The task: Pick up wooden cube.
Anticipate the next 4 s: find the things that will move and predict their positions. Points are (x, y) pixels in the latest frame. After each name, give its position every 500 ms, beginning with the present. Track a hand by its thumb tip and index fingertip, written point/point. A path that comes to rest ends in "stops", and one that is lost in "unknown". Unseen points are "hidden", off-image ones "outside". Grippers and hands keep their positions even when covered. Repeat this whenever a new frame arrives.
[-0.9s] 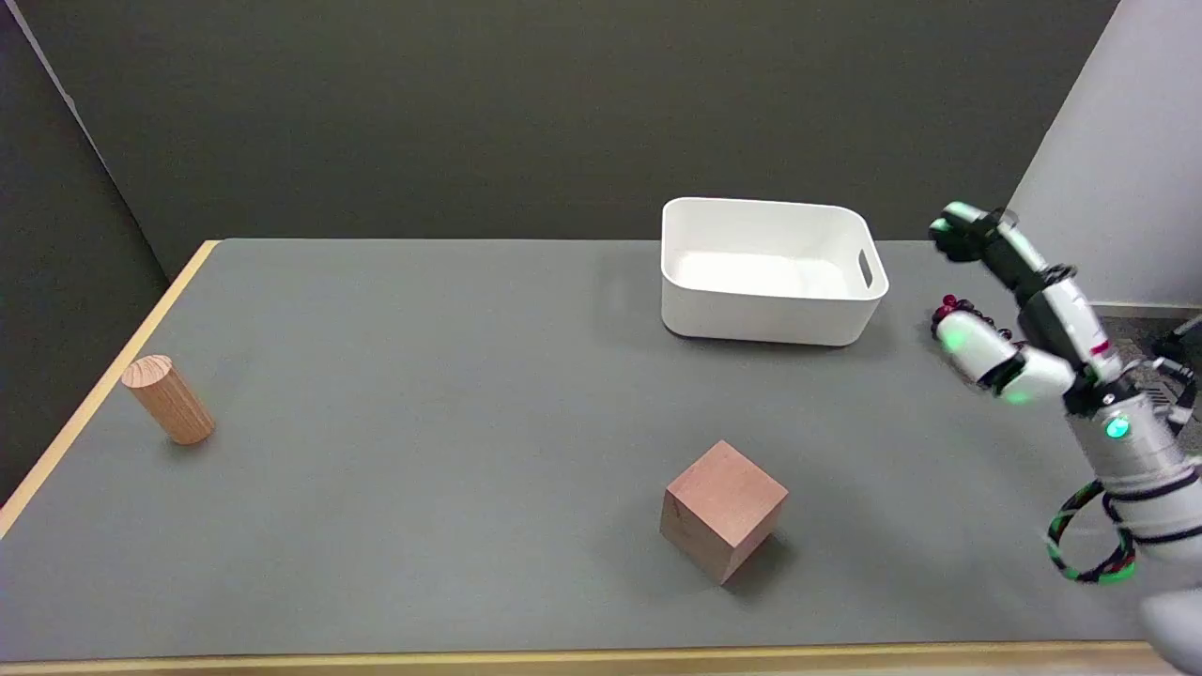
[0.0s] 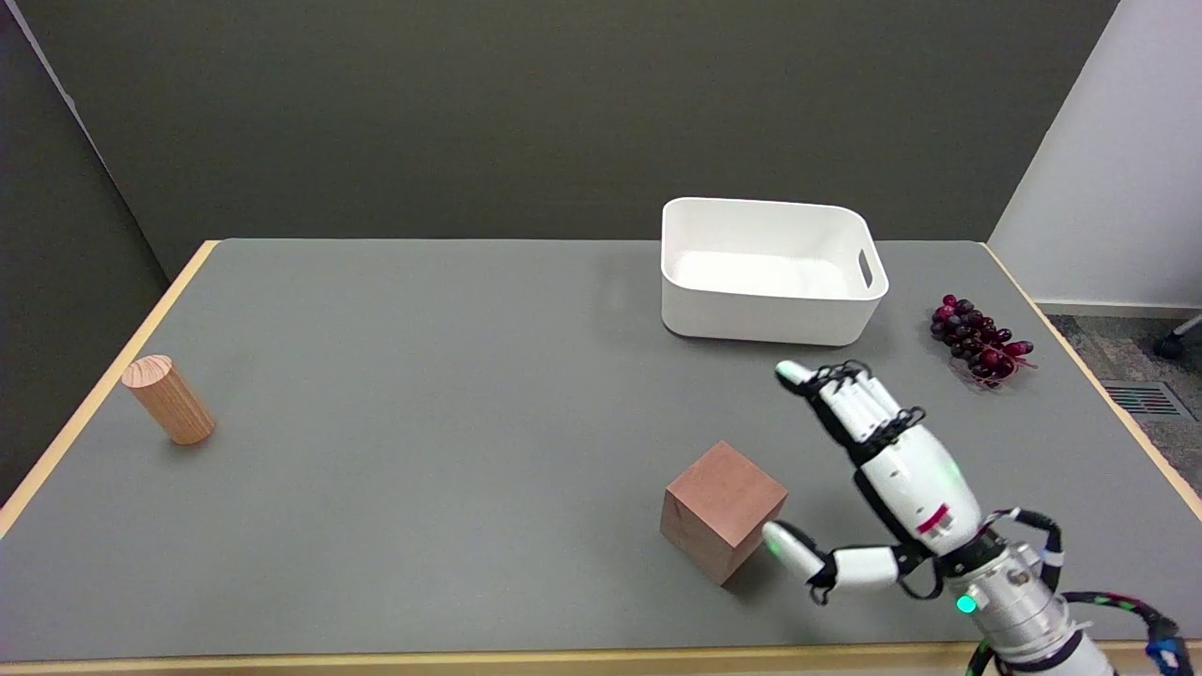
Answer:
wooden cube: (723, 511) (723, 511) (723, 511) (723, 511) (723, 511) (723, 511) (723, 511) (719, 509) (722, 470)
white robot hand: (766, 530)/(779, 368) (710, 565)/(723, 398) (693, 547)/(720, 386) (697, 541)/(736, 387) (697, 543)/(743, 393) (686, 554)/(731, 404) (687, 553)/(723, 410) (682, 557)/(722, 443) (677, 521)/(728, 426)

